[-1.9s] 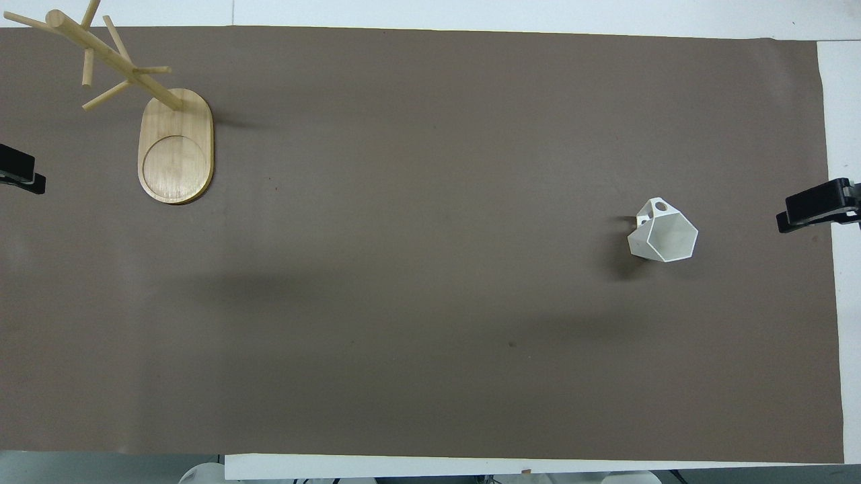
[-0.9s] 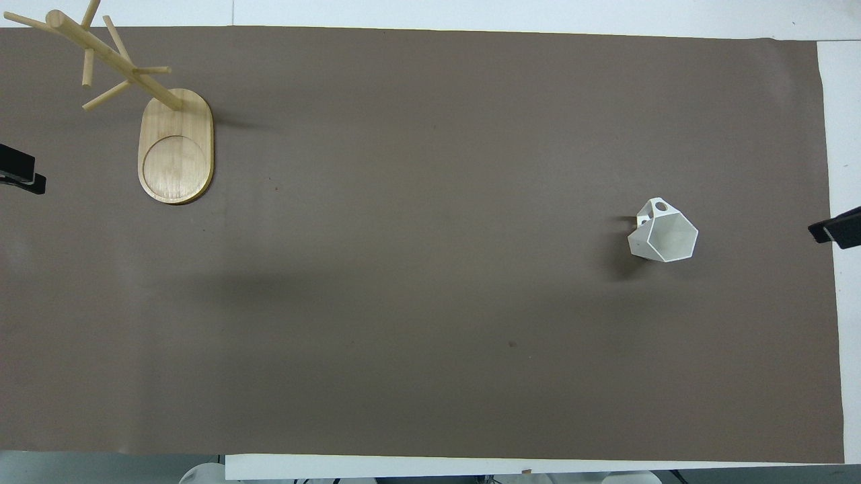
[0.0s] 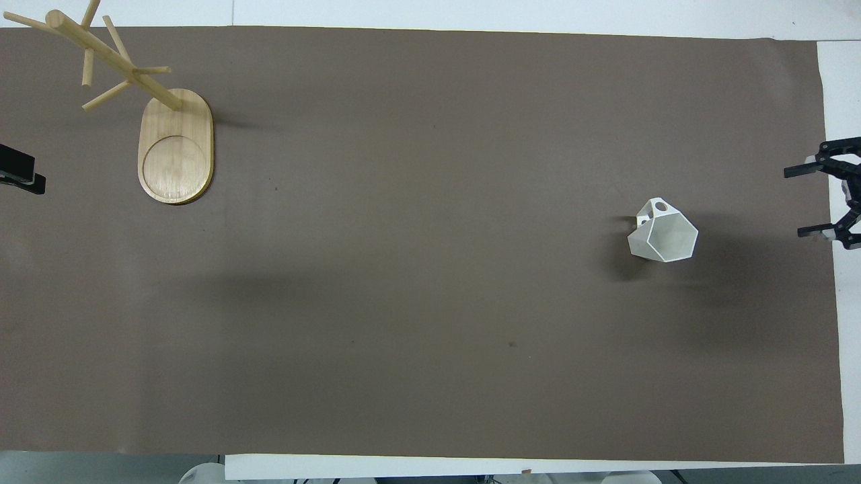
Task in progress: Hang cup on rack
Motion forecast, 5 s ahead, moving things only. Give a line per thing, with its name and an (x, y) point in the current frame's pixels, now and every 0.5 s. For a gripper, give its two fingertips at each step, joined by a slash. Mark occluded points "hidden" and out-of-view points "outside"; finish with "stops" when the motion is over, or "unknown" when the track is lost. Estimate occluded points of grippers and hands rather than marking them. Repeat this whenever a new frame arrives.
white faceted cup: (663, 231) (663, 231) (663, 231) (663, 231) (663, 231) (663, 231) (662, 232) (646, 220) (520, 154) (420, 160) (381, 171)
robot's left gripper: (33, 185)/outside (33, 185)/outside (33, 185)/outside (33, 185)/outside (33, 185)/outside (33, 185)/outside (33, 185)/outside (33, 185)/outside (34, 185)/outside (145, 152)/(76, 175) (286, 162)/(228, 192)
robot's right gripper: (785, 175)/(798, 230) (720, 200)/(734, 249) (691, 208)/(701, 256) (663, 217)/(675, 263) (654, 218)/(664, 265) (643, 217)/(653, 264) (633, 224)/(642, 264) (611, 208)/(619, 245) (497, 145)/(498, 186) (406, 154)/(401, 193) (368, 165)/(363, 206)

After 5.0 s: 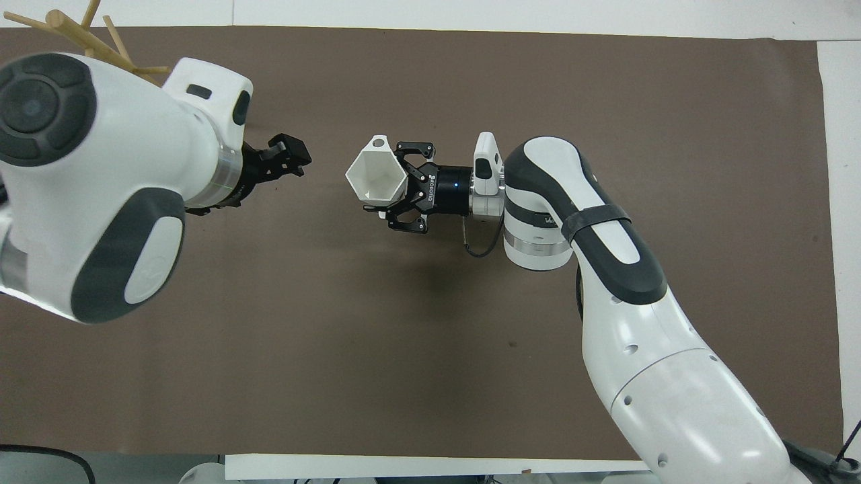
white faceted cup: (378, 172) (382, 168) (382, 168) (381, 168) (382, 165) (384, 150) (352, 120) (289, 114) (247, 114) (211, 95) (192, 88)
robot's left gripper: (294, 168)/(236, 196) (343, 176)/(291, 203) (359, 174)/(311, 200) (355, 179)/(346, 184) (354, 177)/(352, 179) (359, 164)/(357, 166) (332, 136)/(330, 138) (266, 139)/(265, 140) (228, 138)/(227, 140) (191, 118)/(190, 120) (178, 112)/(177, 113)
robot's right gripper: (368, 164)/(363, 205) (369, 159)/(365, 200) (369, 159)/(365, 200) (367, 160)/(362, 202) (370, 156)/(365, 198) (392, 134)/(383, 188) (462, 114)/(455, 168) (558, 119)/(555, 171) (646, 140)/(624, 182) (794, 185)/(738, 208) (851, 217)/(778, 225)

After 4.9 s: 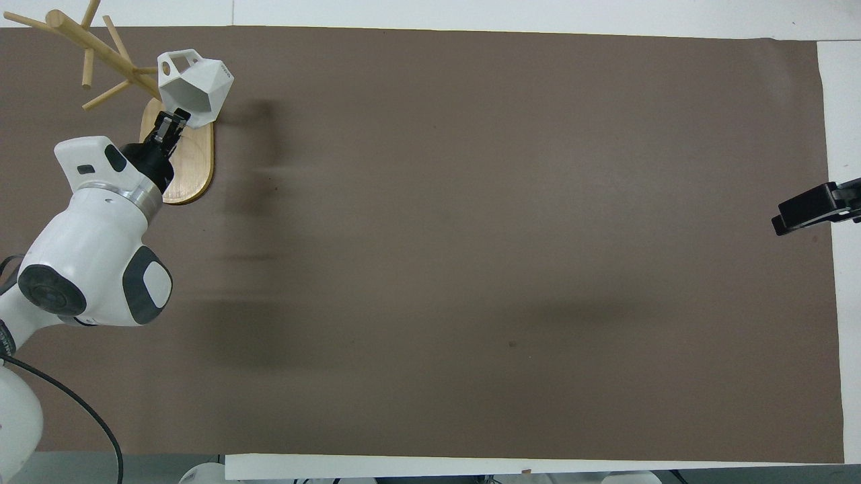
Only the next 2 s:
white faceted cup: (195, 87) (178, 92) (171, 93) stops
robot's left gripper: (181, 111)/(180, 113) (169, 114)/(168, 115) (154, 117)/(154, 120) (167, 128)/(158, 164) (157, 181)/(130, 229)

